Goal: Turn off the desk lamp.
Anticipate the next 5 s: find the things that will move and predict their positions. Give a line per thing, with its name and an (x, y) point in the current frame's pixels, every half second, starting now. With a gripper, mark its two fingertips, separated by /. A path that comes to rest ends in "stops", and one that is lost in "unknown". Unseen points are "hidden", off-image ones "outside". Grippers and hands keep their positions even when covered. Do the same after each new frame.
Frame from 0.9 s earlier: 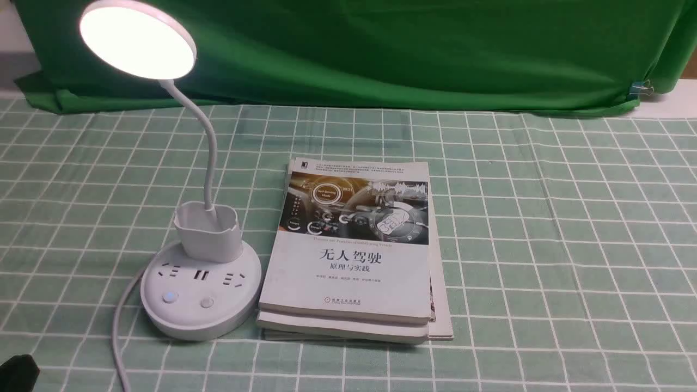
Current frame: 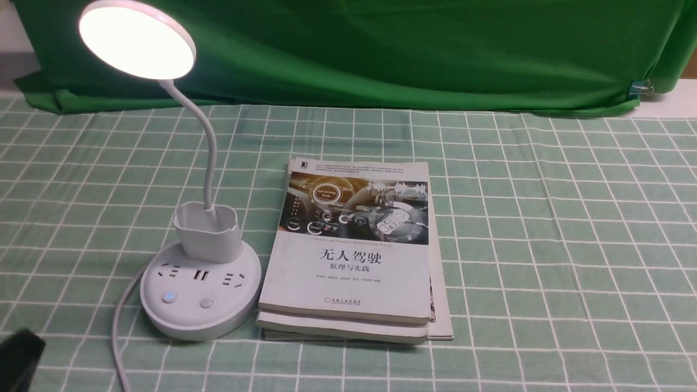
robot's left gripper: (14, 344)/(14, 344) (0, 302)/(0, 302) (111, 321)/(111, 321) (212, 310)/(212, 310) (206, 305)/(206, 305) (210, 313)/(210, 313) (212, 294)/(212, 294) (211, 311)/(211, 311) (209, 281)/(209, 281) (153, 260)/(153, 260) (64, 332)/(64, 332)

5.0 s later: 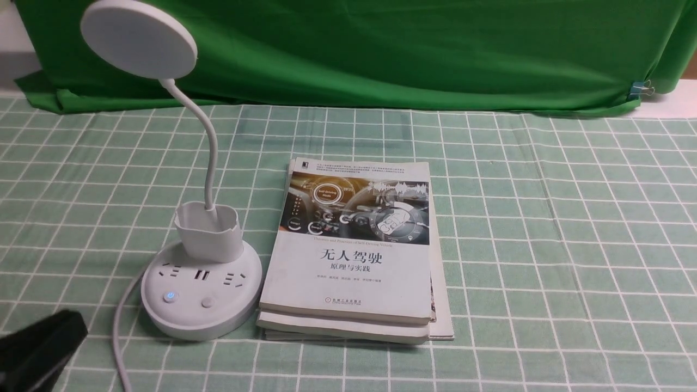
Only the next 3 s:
robot's left gripper: (64, 332)/(64, 332) (72, 351)/(72, 352) (3, 336)/(4, 336) (13, 371)/(13, 371) stops

